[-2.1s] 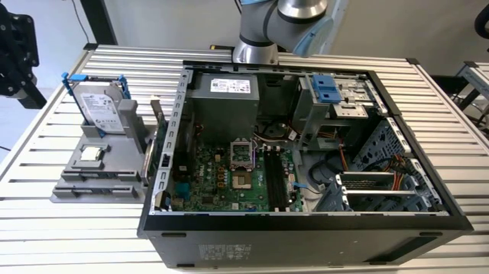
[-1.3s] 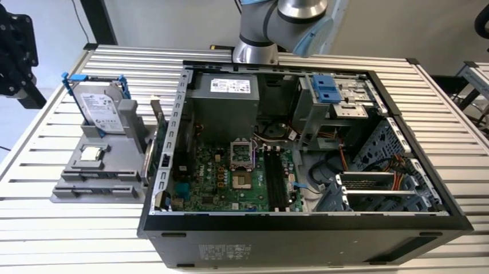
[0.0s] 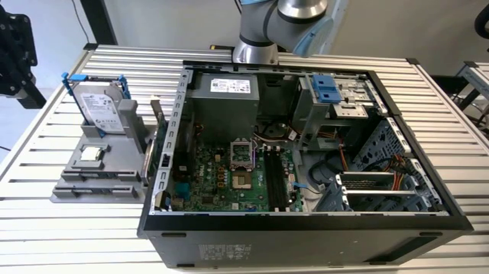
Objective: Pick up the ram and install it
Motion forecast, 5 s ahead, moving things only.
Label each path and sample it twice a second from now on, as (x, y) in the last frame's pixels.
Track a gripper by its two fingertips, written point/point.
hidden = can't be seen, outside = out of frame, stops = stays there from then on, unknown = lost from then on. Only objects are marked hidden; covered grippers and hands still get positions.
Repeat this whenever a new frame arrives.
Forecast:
gripper: (40, 91)/(27, 112) (44, 75)/(16, 121) (45, 76)/(16, 122) (48, 79)/(19, 126) (50, 83)/(22, 129) (52, 86)/(25, 132) (54, 88)/(26, 134) (55, 90)/(29, 136) (57, 94)/(31, 140) stops

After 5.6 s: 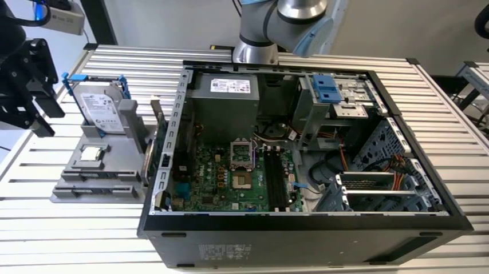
gripper: (59, 97)/(34, 143) (60, 99)/(36, 145) (62, 101)/(37, 147) (62, 103)/(38, 148) (63, 103)/(38, 148) (63, 104)/(39, 149) (64, 106)/(41, 151) (65, 107)/(42, 153) (67, 110)/(44, 155) stops

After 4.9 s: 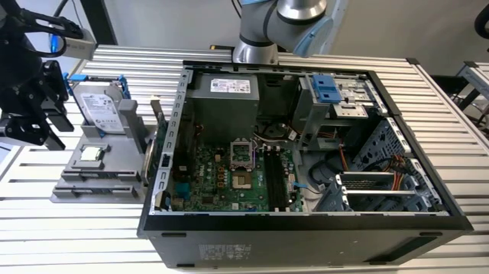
gripper: (68, 112)/(46, 157) (69, 114)/(47, 158) (70, 115)/(48, 159) (71, 116)/(49, 161) (71, 117)/(50, 162) (72, 118)/(51, 163) (72, 119)/(51, 163) (73, 120)/(52, 164) (74, 121)/(53, 165) (75, 123)/(55, 167) (77, 126)/(57, 170)

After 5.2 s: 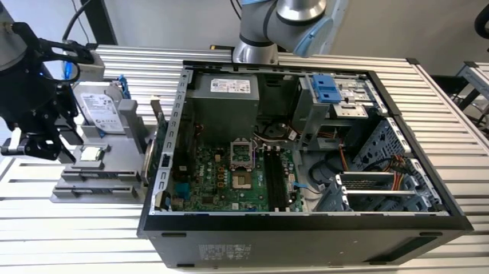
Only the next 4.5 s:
gripper: (77, 127)/(58, 171) (79, 129)/(60, 173) (80, 131)/(61, 175) (82, 134)/(63, 177) (83, 137)/(65, 180) (85, 139)/(67, 182) (86, 141)/(69, 184) (88, 144)/(71, 186) (90, 147)/(73, 189) (91, 149)/(75, 191)

